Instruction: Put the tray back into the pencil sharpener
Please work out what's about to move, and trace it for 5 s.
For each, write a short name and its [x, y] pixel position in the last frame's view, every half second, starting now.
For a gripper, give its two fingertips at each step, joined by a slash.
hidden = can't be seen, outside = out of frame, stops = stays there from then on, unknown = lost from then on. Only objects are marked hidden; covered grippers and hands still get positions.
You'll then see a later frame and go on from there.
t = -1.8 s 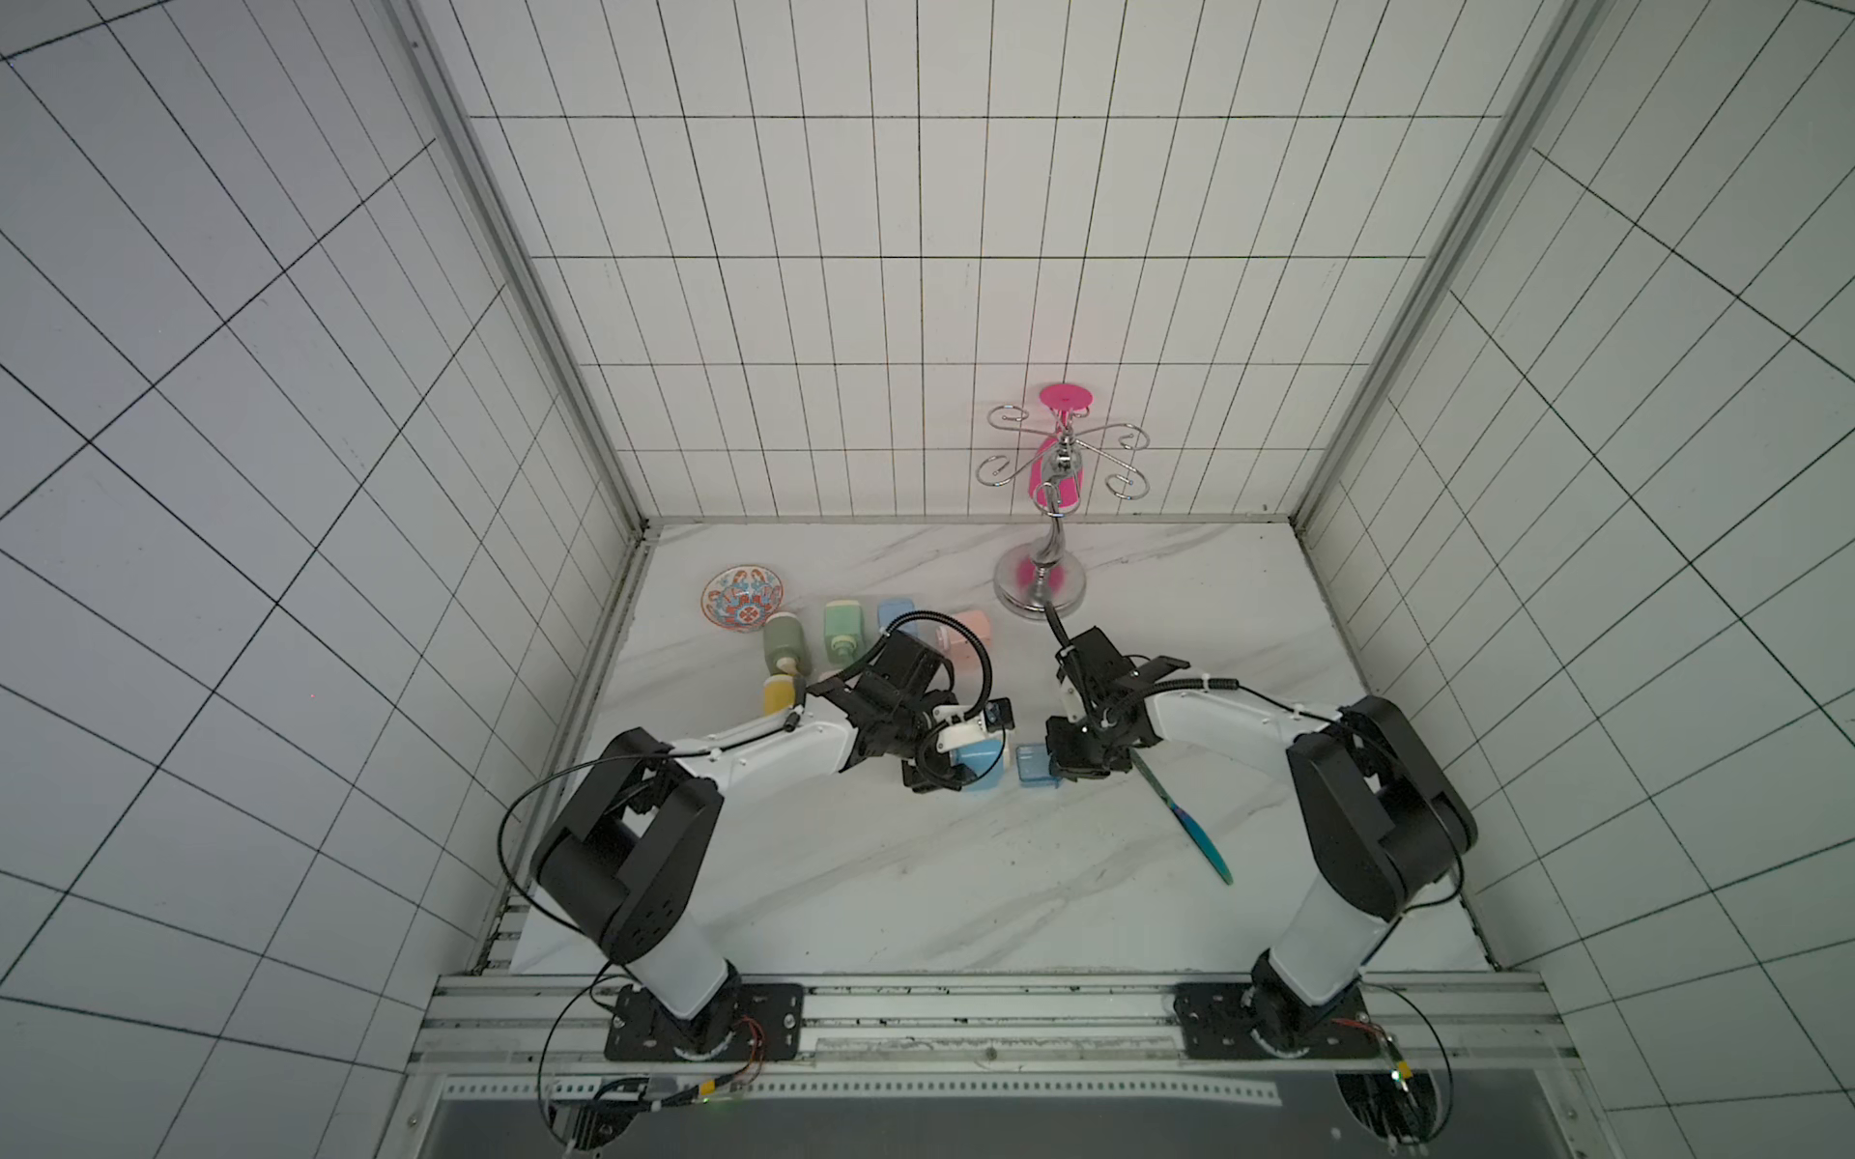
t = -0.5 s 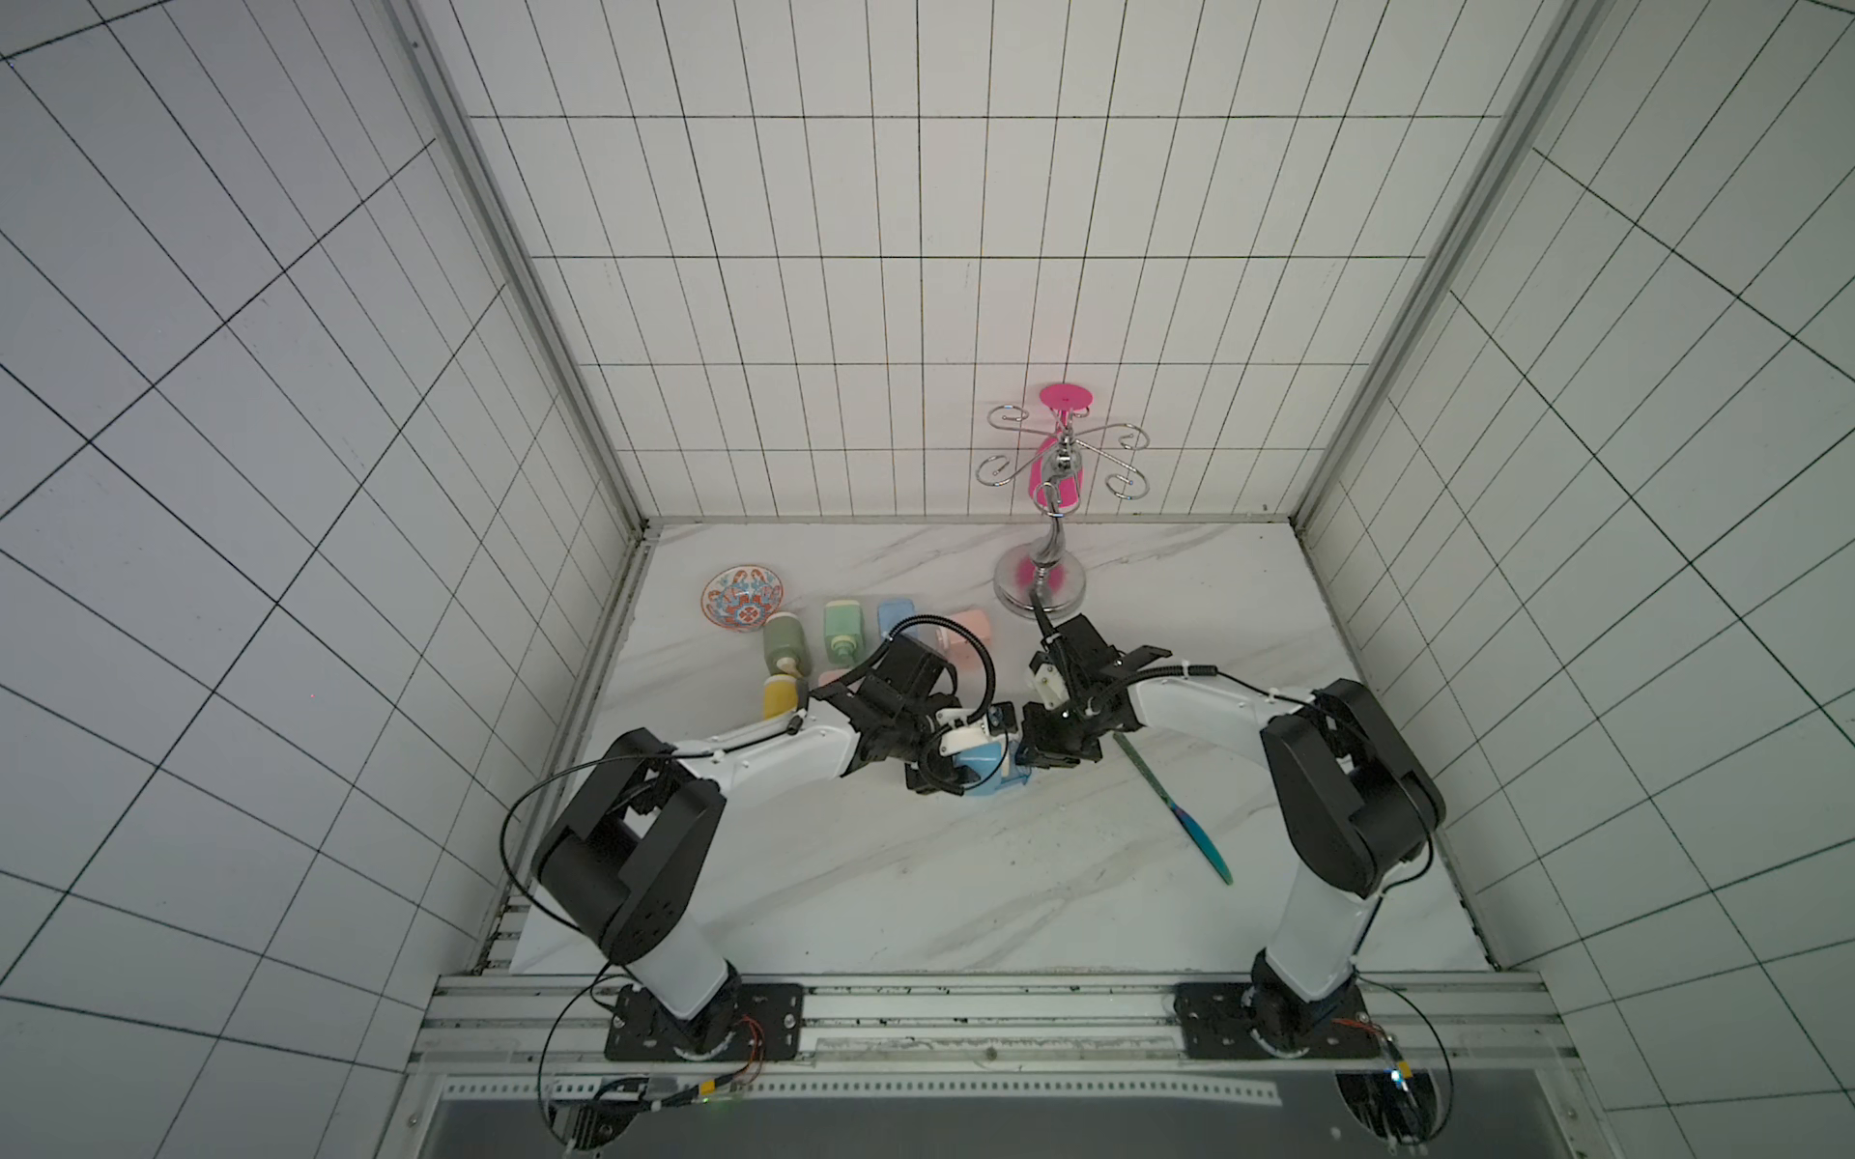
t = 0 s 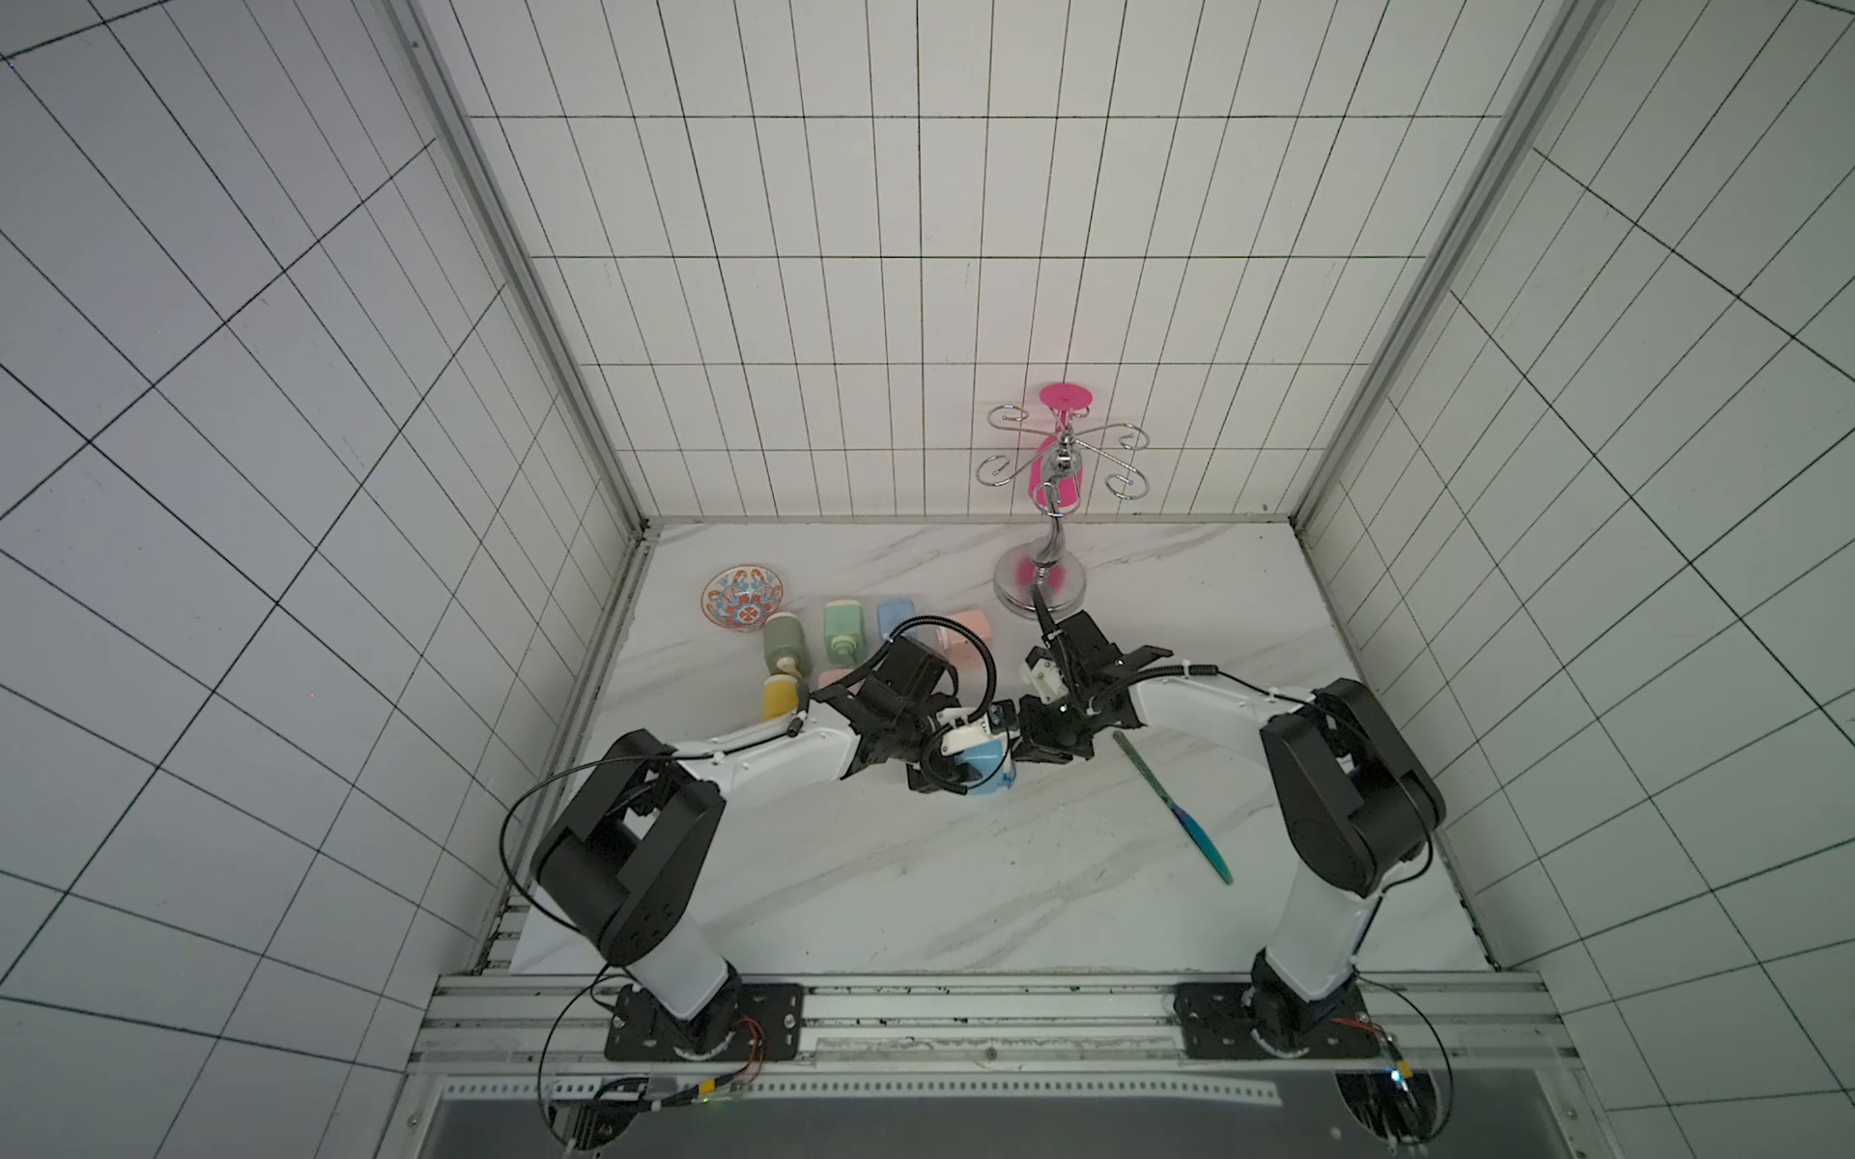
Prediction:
blue pencil sharpener: [980, 768] [978, 766] [977, 765] [977, 765] [979, 763] [978, 759] [961, 721] [937, 697] [922, 695] [914, 698] [907, 701]
left gripper: [971, 794]/[971, 745] [973, 796]/[968, 746] [974, 797]/[965, 748] [977, 797]/[962, 749] [987, 786]/[958, 749] [991, 776]/[956, 744] [976, 739]/[941, 714] [956, 712]/[918, 697] [949, 708]/[905, 698] [945, 709]/[896, 701] [940, 713]/[888, 706]
right gripper: [1017, 759]/[1017, 742] [1017, 764]/[1017, 747] [1016, 767]/[1016, 749] [1032, 749]/[1032, 734] [1063, 735]/[1063, 721] [1086, 733]/[1086, 719] [1101, 730]/[1101, 715] [1111, 726]/[1111, 711] stops

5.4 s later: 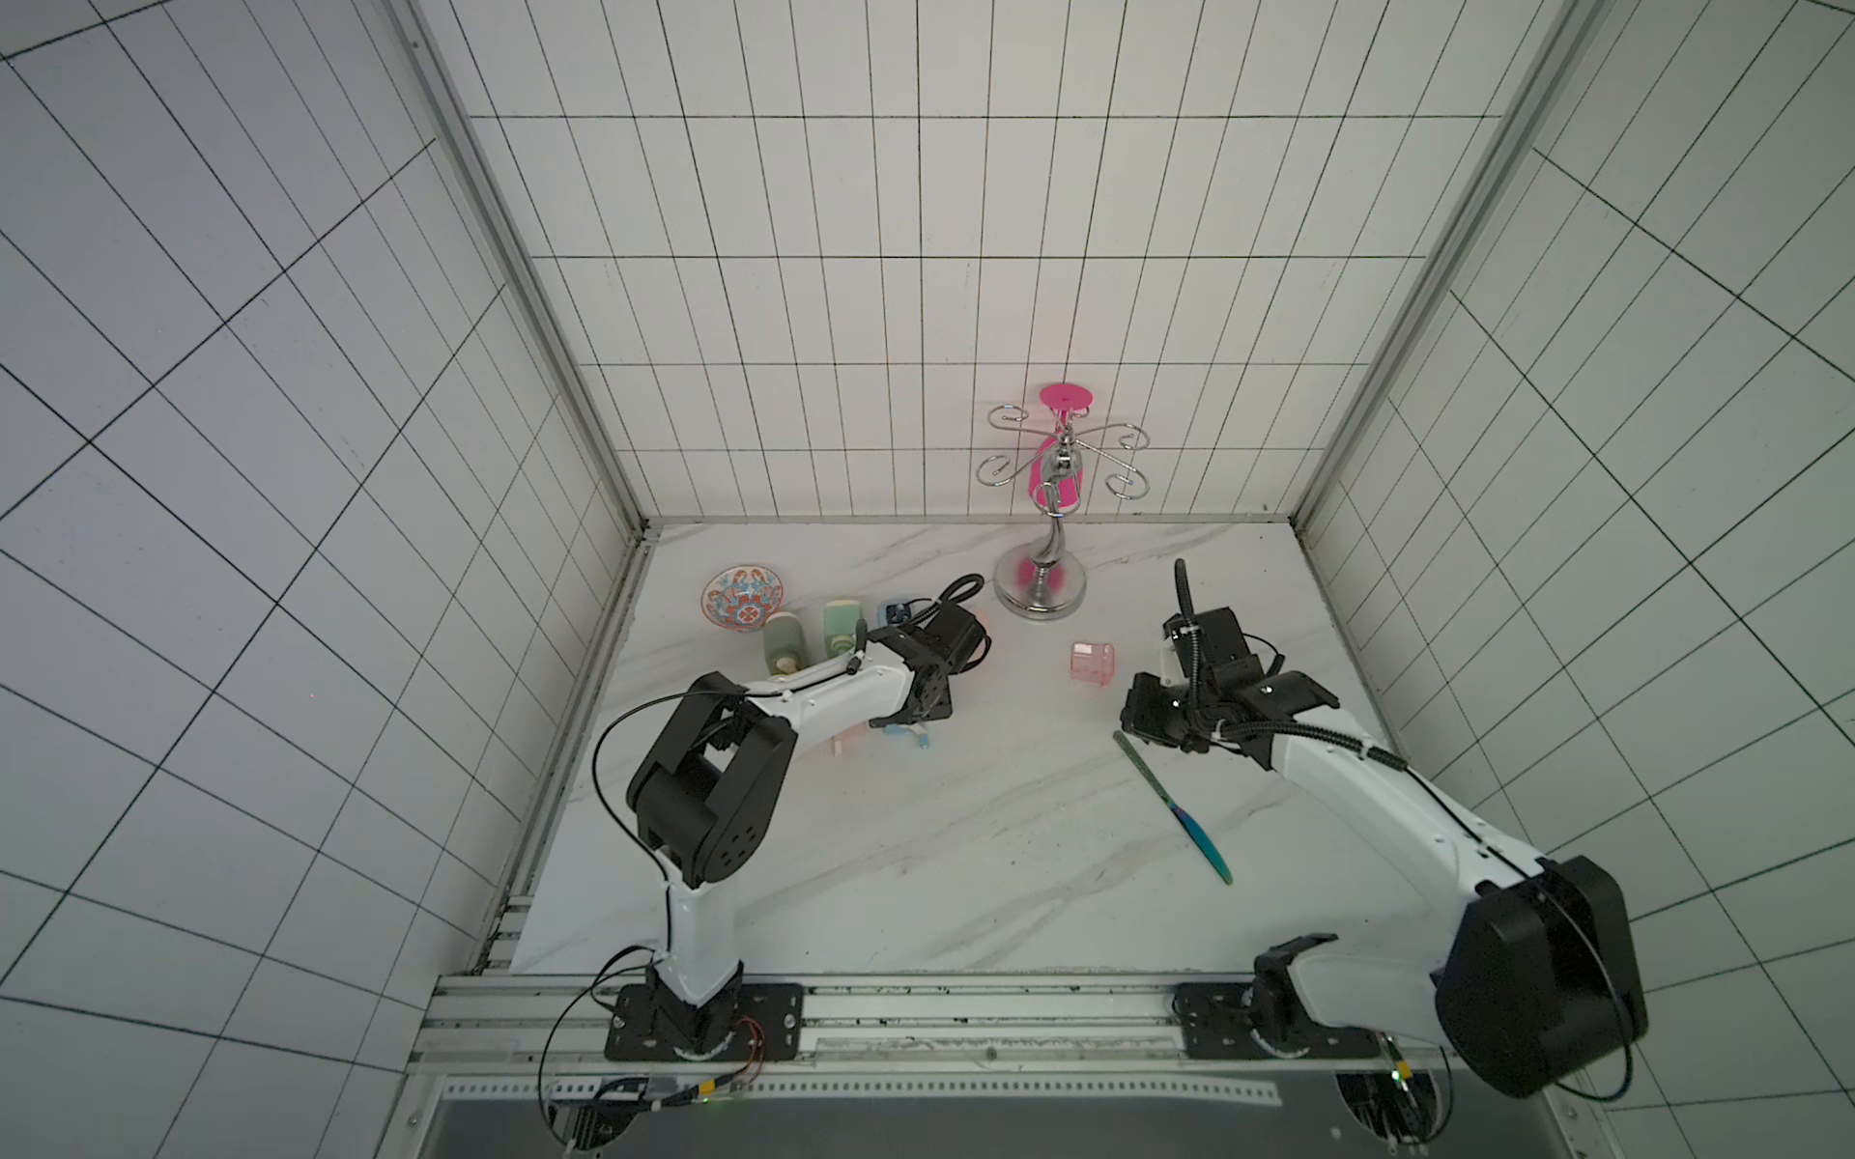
clear pink tray: [1093, 661] [1093, 661] [1093, 661] [1093, 661] [1093, 661] [1093, 661] [1090, 658] [1092, 660] [1067, 700] [1066, 726] [1070, 740]
left gripper: [936, 716]/[881, 710] [933, 694]/[884, 688] [929, 669]/[887, 663] [925, 643]/[890, 637] [938, 643]/[903, 637] [951, 643]/[916, 637] [954, 643]/[916, 637] [954, 643]/[916, 637] [949, 653]/[914, 644] stops
right gripper: [1125, 724]/[1125, 710] [1125, 723]/[1125, 709] [1125, 722]/[1125, 708] [1125, 721]/[1125, 707] [1116, 695]/[1114, 679] [1107, 669]/[1104, 652] [1103, 665]/[1102, 650] [1104, 666]/[1104, 651] [1081, 710]/[1081, 694] [1075, 736]/[1074, 719] [1076, 749]/[1072, 731]

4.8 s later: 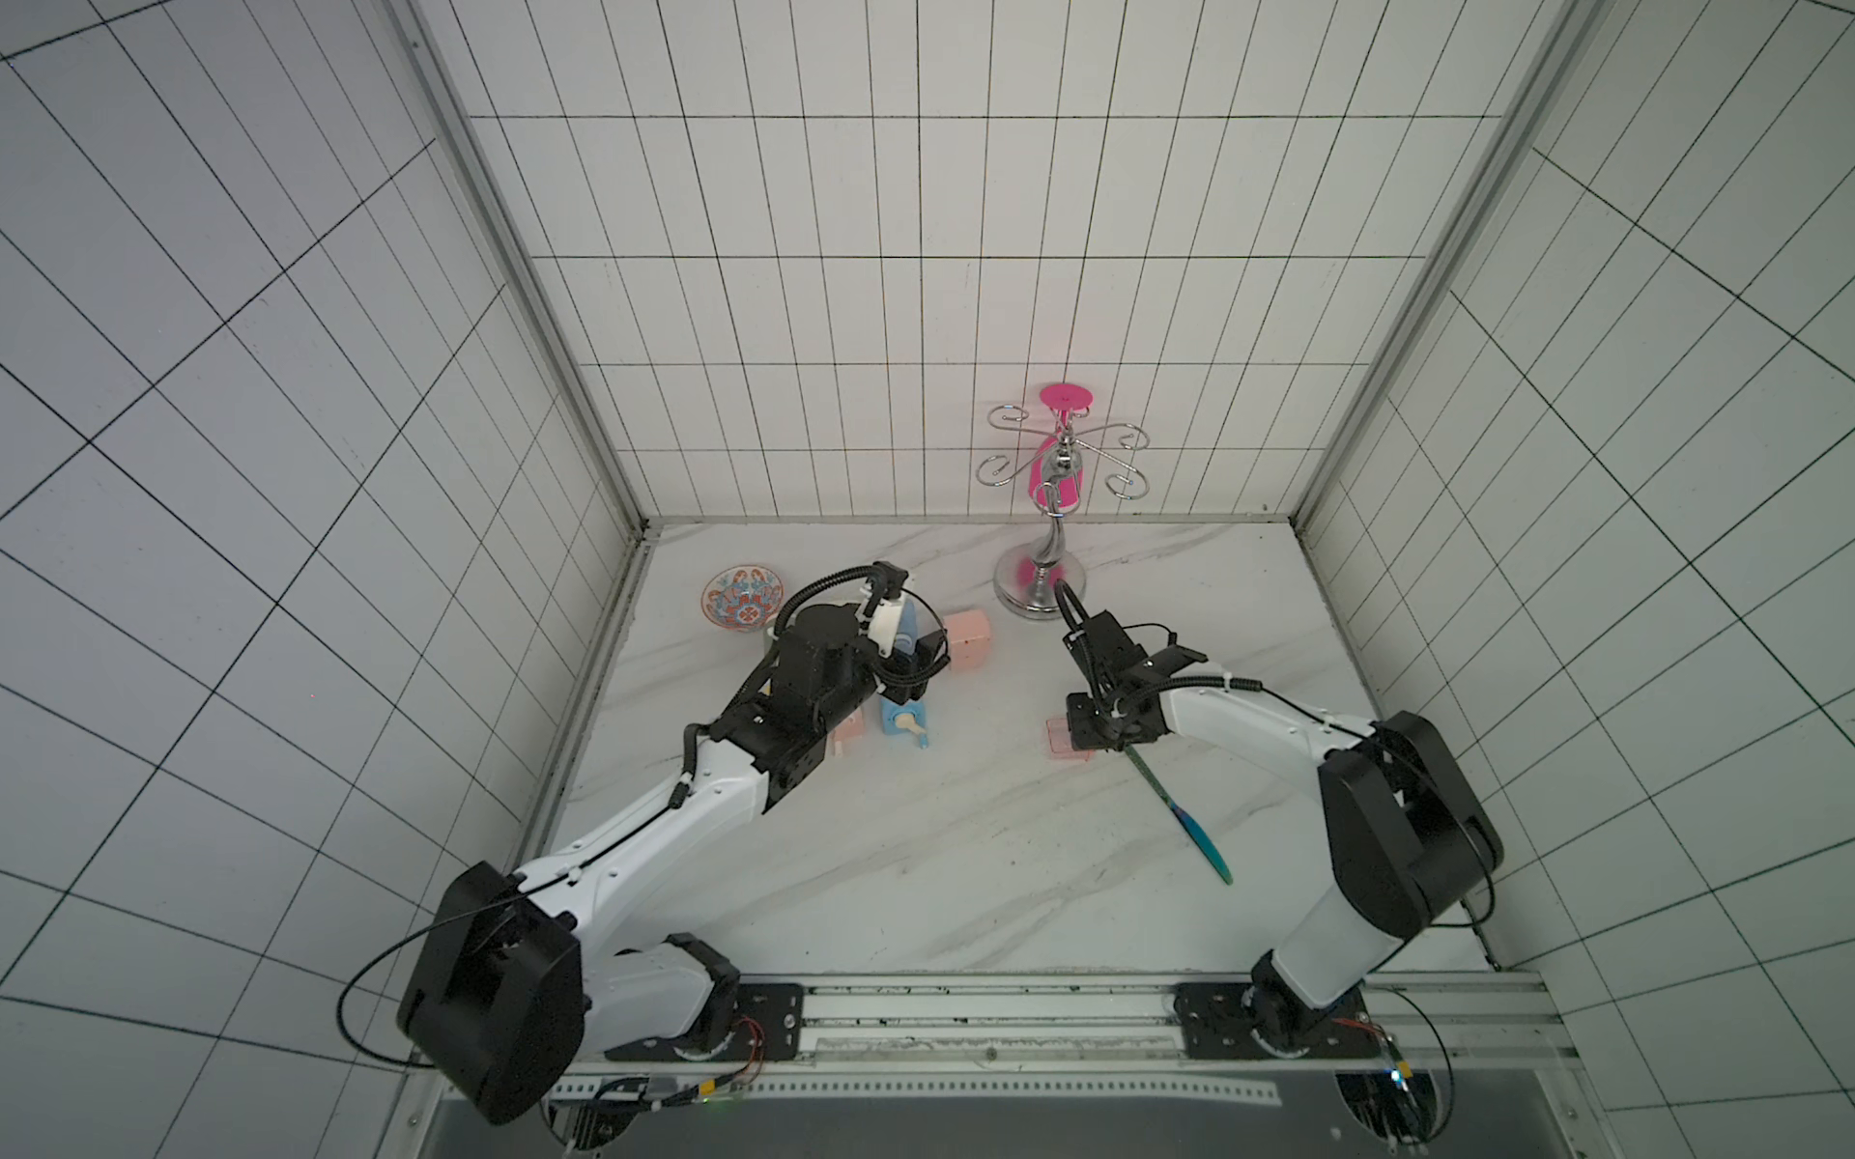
pink pencil sharpener: [965, 640] [965, 640] [966, 638] [970, 634] [977, 633] [981, 642] [985, 664] [990, 685] [995, 713] [1000, 742] [1004, 740]
left gripper: [945, 664]/[910, 655] [947, 664]/[912, 655] [971, 661]/[940, 635] [993, 656]/[962, 622] [988, 662]/[972, 618] [986, 670]/[975, 624] [991, 688]/[981, 645] [996, 706]/[987, 665] [998, 737]/[992, 694] [1000, 771]/[997, 724] [1006, 769]/[1001, 722]
right gripper: [1075, 748]/[1072, 730] [1078, 752]/[1072, 732] [1098, 732]/[1094, 713] [1133, 695]/[1131, 678] [1134, 696]/[1134, 679] [1140, 698]/[1137, 681] [1142, 698]/[1139, 681] [1144, 698]/[1141, 681] [1128, 711]/[1127, 695] [1107, 727]/[1107, 713] [1096, 734]/[1096, 719]

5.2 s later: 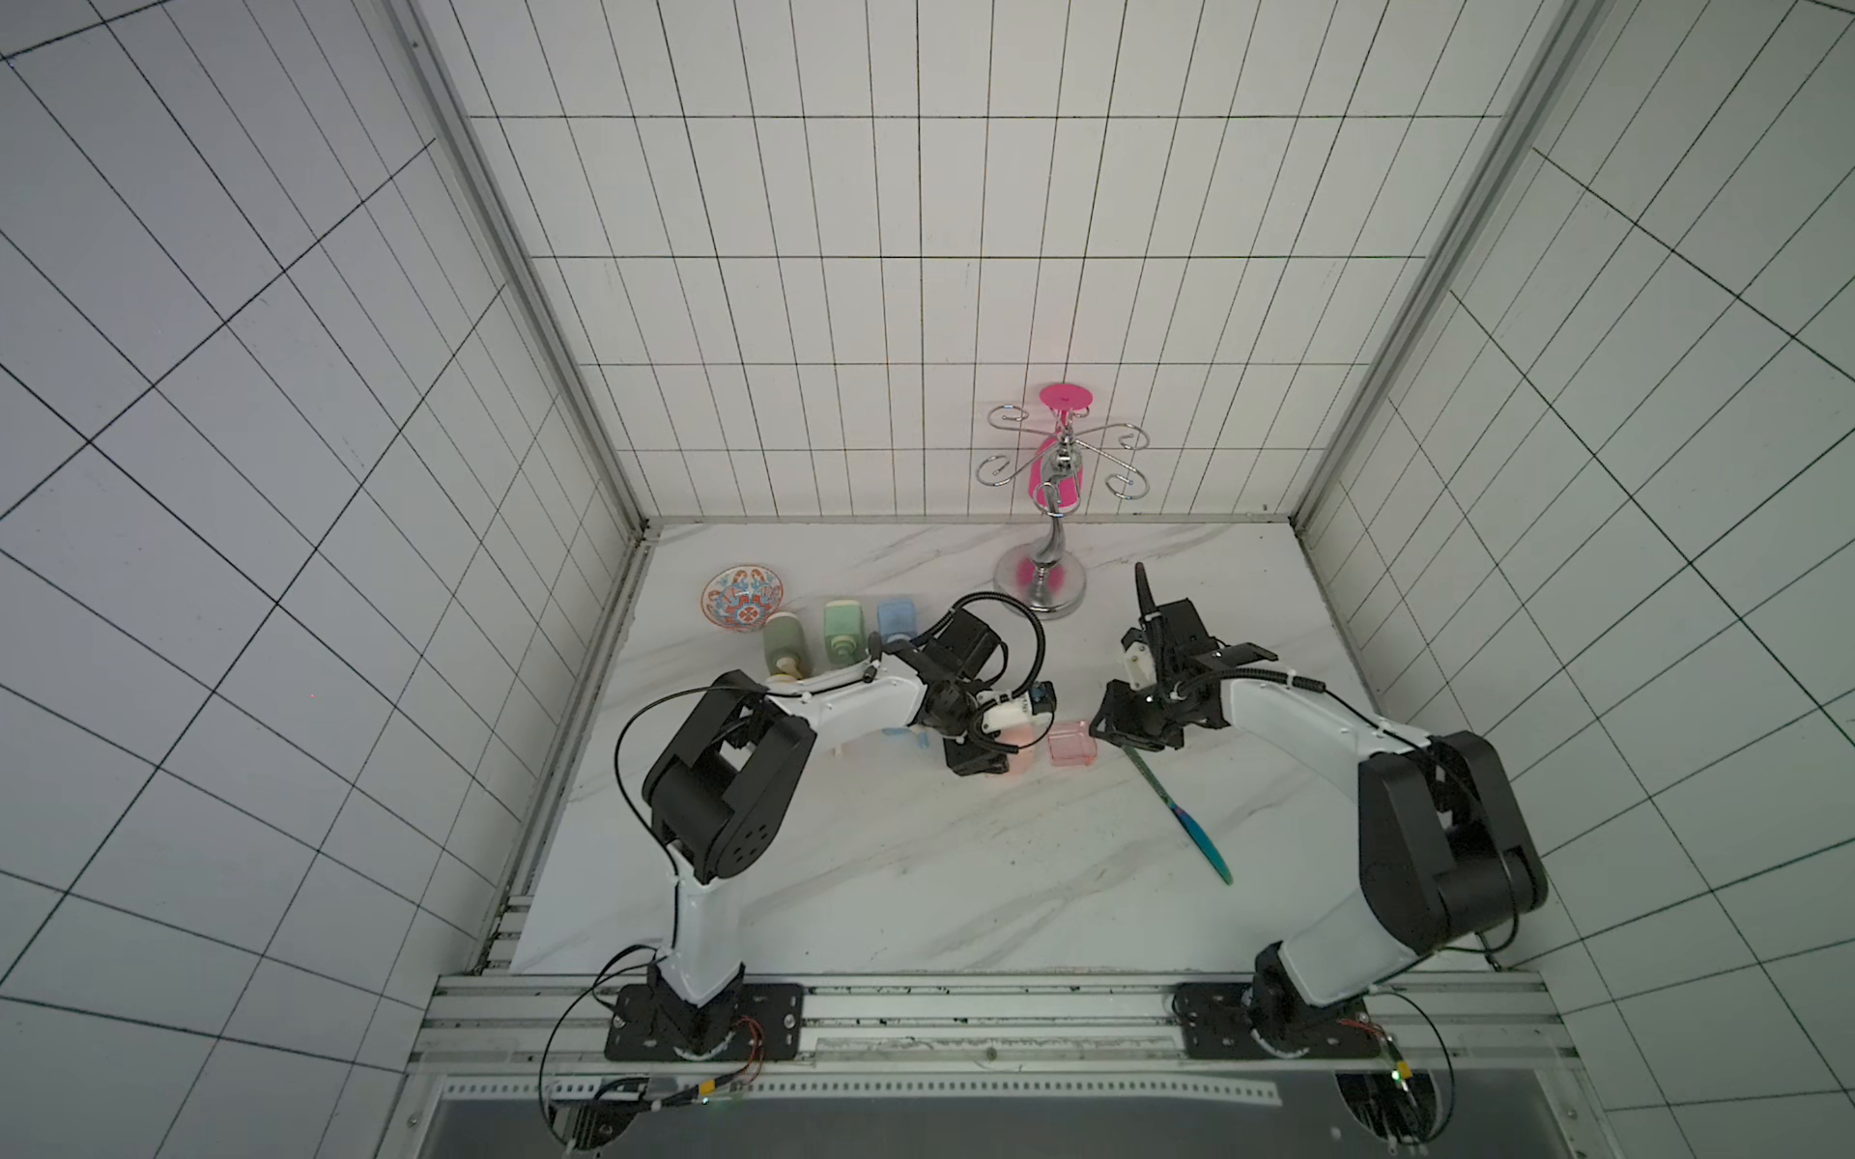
pink pencil sharpener: [1006, 739] [1025, 736] [1031, 736] [1037, 736] [1040, 735] [1046, 732] [1046, 730] [1046, 730] [1044, 728] [1030, 714] [1011, 695]
left gripper: [1009, 768]/[1003, 721] [1028, 765]/[1019, 719] [1036, 764]/[1024, 717] [1043, 762]/[1029, 716] [1045, 761]/[1030, 716] [1050, 755]/[1032, 715] [1052, 753]/[1032, 713] [1052, 753]/[1032, 713] [1050, 751]/[1030, 713] [1041, 738]/[1014, 708] [1029, 720]/[991, 700]
right gripper: [1093, 736]/[1093, 721] [1087, 744]/[1087, 730] [1080, 745]/[1080, 730] [1073, 745]/[1073, 730] [1078, 739]/[1078, 725] [1089, 729]/[1089, 715] [1080, 737]/[1080, 723] [1087, 727]/[1087, 713] [1078, 730]/[1078, 716] [1096, 718]/[1096, 703] [1132, 700]/[1132, 683]

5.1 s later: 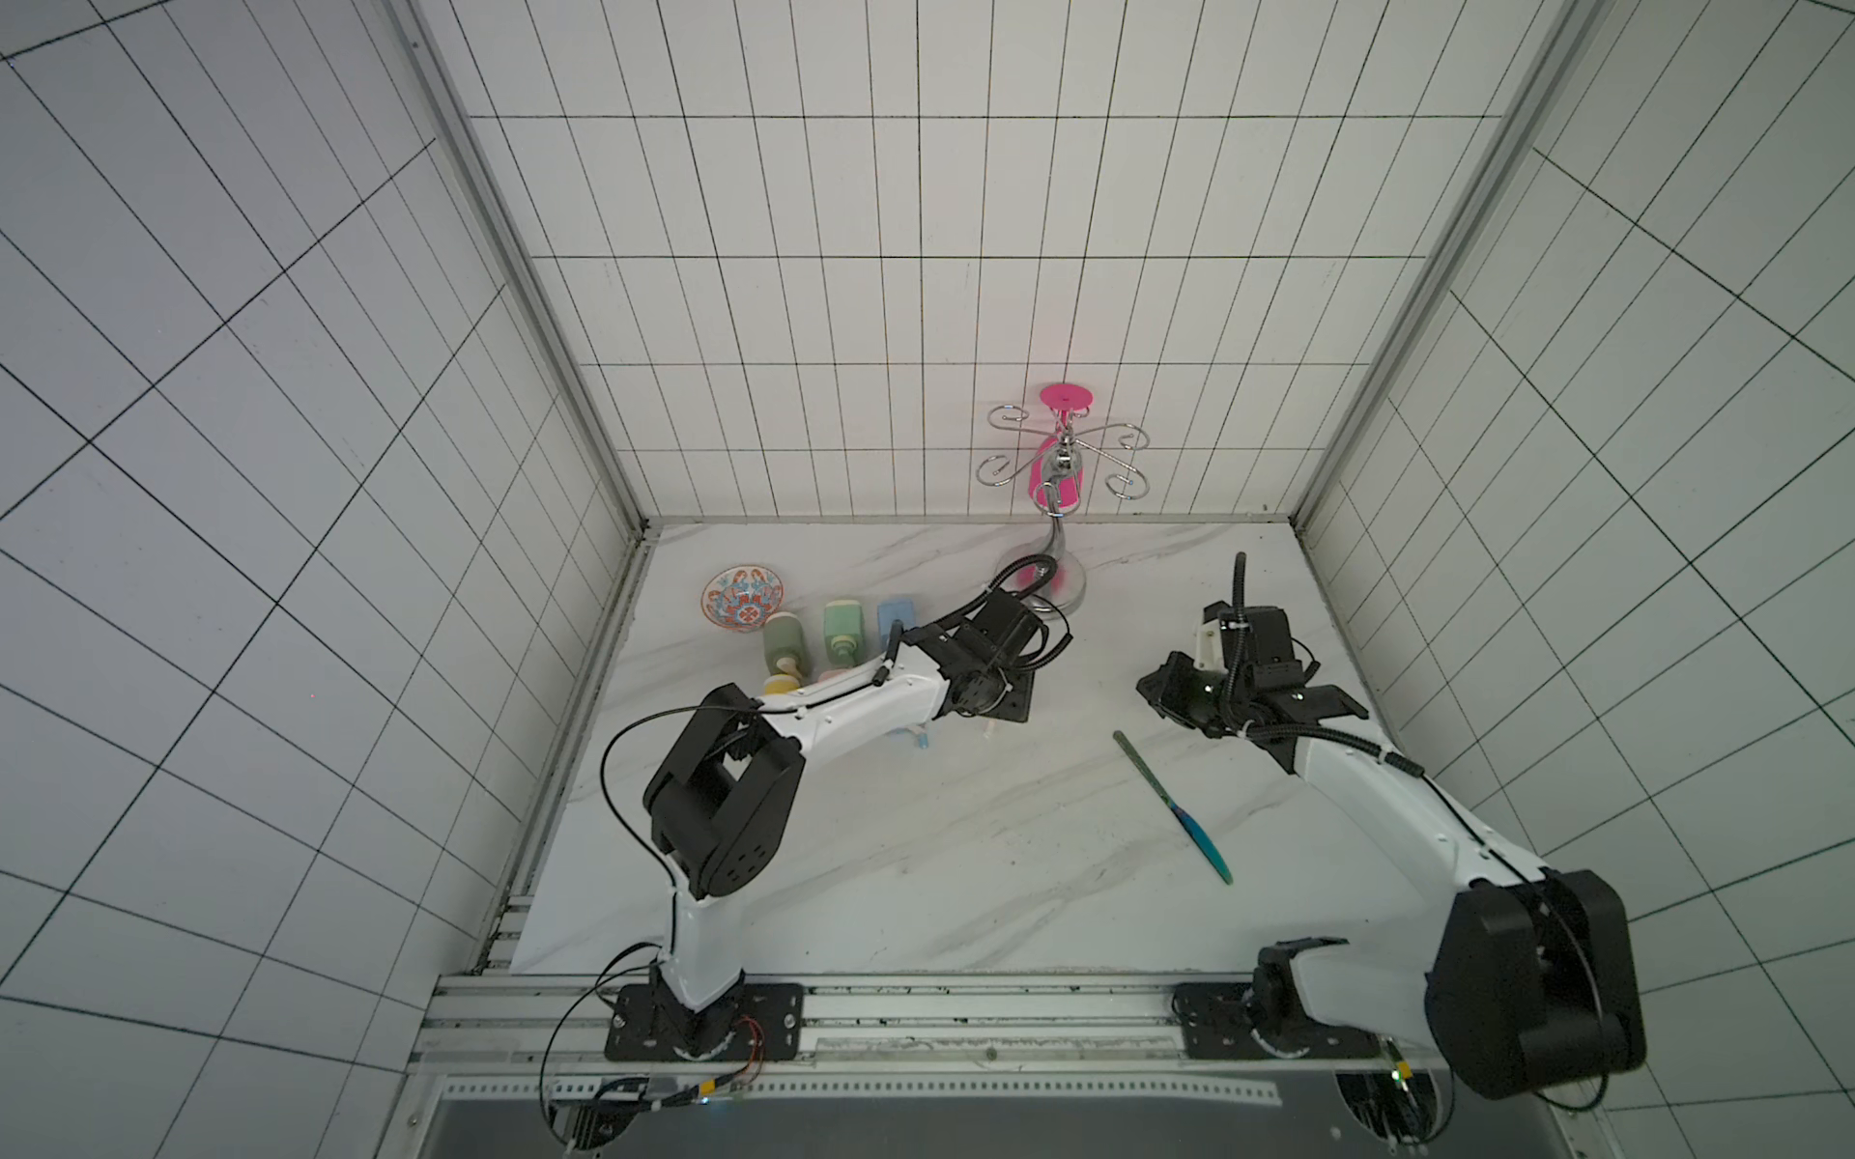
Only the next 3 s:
pink pencil sharpener: [1006, 690] [977, 693] [964, 697] stops
left gripper: [1026, 716]/[985, 698] [1005, 710]/[956, 702] [990, 715]/[941, 706] [988, 713]/[939, 704] [1003, 695]/[948, 690] [836, 690]/[796, 682] [736, 687]/[704, 678]
right gripper: [1142, 695]/[1142, 678] [1155, 706]/[1155, 691] [1165, 720]/[1166, 704] [1173, 726]/[1173, 709] [1180, 733]/[1180, 716] [1225, 735]/[1229, 716] [1252, 736]/[1258, 716]

